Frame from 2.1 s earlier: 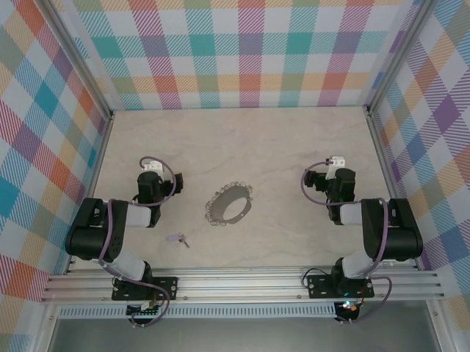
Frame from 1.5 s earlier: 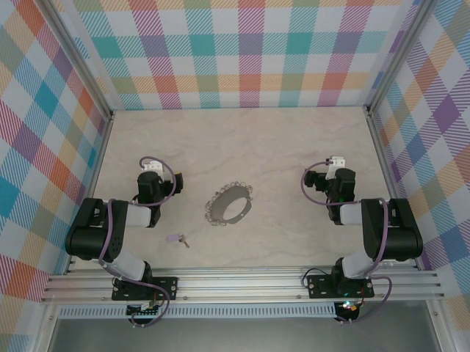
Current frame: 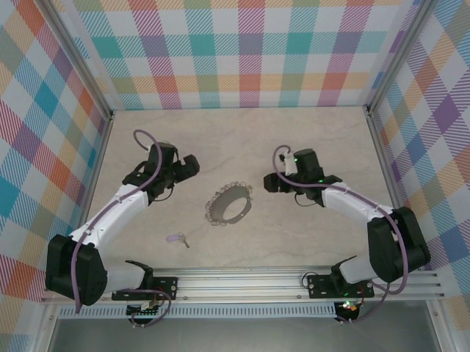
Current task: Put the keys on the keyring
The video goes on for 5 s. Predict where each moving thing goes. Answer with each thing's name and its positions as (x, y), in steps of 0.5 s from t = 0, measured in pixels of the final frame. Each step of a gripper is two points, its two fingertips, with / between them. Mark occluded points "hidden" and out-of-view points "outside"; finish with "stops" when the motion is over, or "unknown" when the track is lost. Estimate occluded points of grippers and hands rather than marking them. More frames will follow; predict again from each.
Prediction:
metal plate with keyrings: (229, 203) (229, 203) (229, 203) (229, 203) (228, 202) (232, 205) (232, 211) stops
robot's left gripper: (168, 174)/(192, 164) (177, 183)/(200, 173) (177, 181)/(201, 171) (177, 180)/(201, 170) (177, 180)/(201, 170) (178, 180)/(201, 169) (184, 188)/(206, 177) stops
robot's right gripper: (267, 181)/(281, 179) (253, 204)/(265, 197) (248, 204)/(258, 197) (247, 200)/(255, 194) (249, 196)/(250, 195) (256, 204)/(257, 204) (257, 219)/(257, 219) (255, 212)/(266, 208) (256, 220)/(264, 217) (252, 220)/(257, 219) (253, 221)/(257, 219)

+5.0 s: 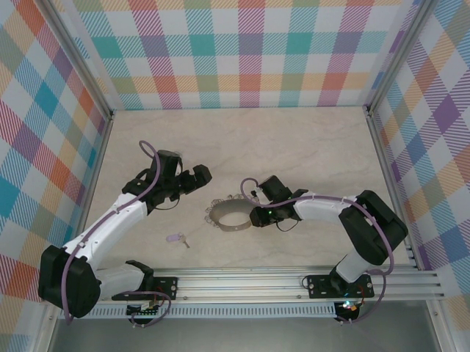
metal plate with keyrings: (232, 213) (232, 209) (232, 206) (244, 205) (251, 207) (243, 201) (244, 197) (241, 194) (243, 194) (245, 194) (251, 192)
robot's left gripper: (186, 187)/(207, 176) (186, 187)/(207, 176) (181, 188)/(203, 176) (176, 182)/(199, 171) (203, 168)/(216, 166) (226, 171)/(231, 171) (233, 175)/(235, 176) (237, 178)/(239, 179) (241, 177)/(242, 178) stops
robot's right gripper: (253, 221)/(257, 219) (253, 219)/(256, 218) (254, 214)/(254, 214) (250, 195)/(250, 195) (250, 192)/(250, 192) (244, 187)/(245, 187) (242, 183)/(242, 183) (242, 180)/(242, 180) (242, 178)/(242, 178) (242, 177)/(243, 175) (246, 172)/(247, 170)

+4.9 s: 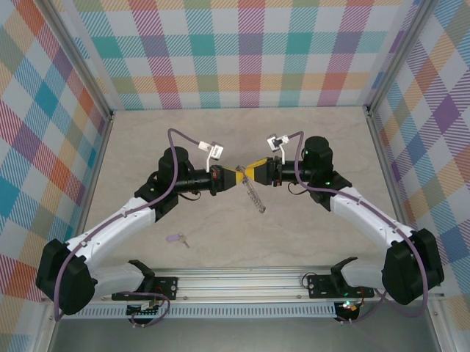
metal plate with keyrings: (251, 191) (248, 197) (242, 190) (248, 187) (250, 182) (248, 170) (246, 175) (244, 178) (242, 178) (243, 175) (252, 178)
robot's left gripper: (243, 176)/(243, 176) (243, 177)/(243, 177) (243, 177)/(243, 177) (226, 164)/(238, 167) (212, 159)/(231, 158) (237, 158)/(243, 159) (243, 156)/(248, 156) (245, 155)/(246, 155) (245, 156)/(245, 156) (247, 154)/(247, 154) (254, 158)/(254, 158)
robot's right gripper: (246, 172)/(247, 169) (247, 176)/(248, 173) (246, 177)/(246, 177) (252, 170)/(252, 170) (257, 161)/(257, 161) (258, 153)/(258, 153) (250, 157)/(250, 157) (248, 157)/(248, 157) (251, 158)/(258, 158) (263, 158)/(275, 158) (258, 163)/(262, 164)

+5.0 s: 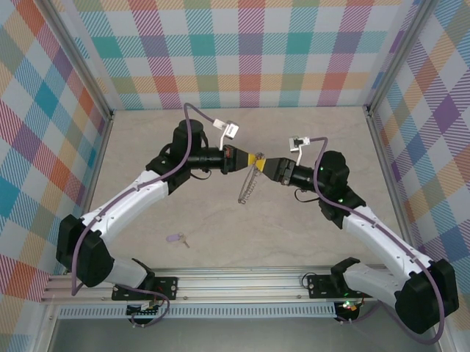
robot's right gripper: (257, 163)/(262, 164) (261, 164)/(263, 164) (258, 162)/(260, 163) (258, 159)/(260, 160) (259, 157)/(261, 158) (258, 157)/(259, 158) (259, 158)/(263, 160) (263, 164)/(272, 168) (269, 159)/(287, 164) (274, 169)/(289, 172) (275, 168)/(278, 170)

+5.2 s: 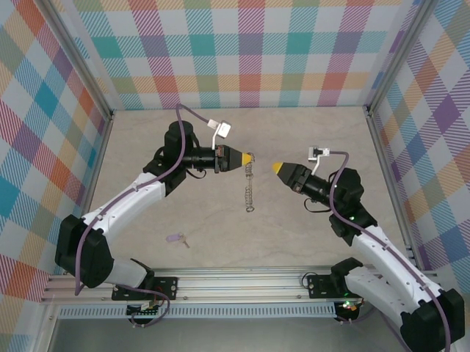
metal plate with keyrings: (250, 183) (252, 182) (252, 182) (252, 182) (251, 183) (251, 176) (252, 172) (251, 175) (252, 175) (255, 172) (258, 180)
robot's left gripper: (250, 158)/(250, 158) (252, 159)/(252, 159) (254, 159)/(254, 159) (254, 160)/(254, 160) (255, 157)/(255, 157) (246, 142)/(248, 142) (247, 146)/(249, 146) (254, 150)/(256, 150) (256, 148)/(256, 148) (257, 147)/(257, 147) (259, 157)/(259, 157)
robot's right gripper: (274, 165)/(276, 167) (264, 157)/(266, 159) (258, 156)/(260, 157) (255, 158)/(256, 159) (257, 157)/(257, 157) (260, 155)/(260, 155) (260, 149)/(260, 149) (260, 148)/(260, 148) (261, 147)/(261, 147) (261, 146)/(261, 146) (270, 153)/(277, 156)

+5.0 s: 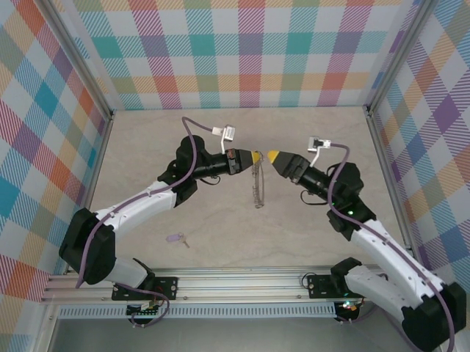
metal plate with keyrings: (258, 180) (261, 180) (259, 187) (262, 188) (262, 186) (261, 187) (262, 184) (265, 176) (264, 169) (257, 175) (257, 172)
robot's left gripper: (259, 157)/(259, 157) (261, 158)/(261, 158) (258, 160)/(258, 160) (259, 162)/(259, 162) (261, 161)/(261, 161) (262, 161)/(262, 161) (260, 155)/(262, 156) (248, 146)/(251, 145) (253, 148)/(255, 148) (257, 149)/(258, 150) (259, 149)/(260, 149)
robot's right gripper: (270, 153)/(277, 156) (277, 172)/(288, 174) (275, 175)/(278, 174) (269, 170)/(271, 168) (267, 165)/(269, 164) (265, 161)/(266, 161) (265, 159)/(265, 159) (275, 152)/(275, 152) (271, 148)/(271, 148) (265, 146)/(265, 146) (263, 145)/(263, 145)

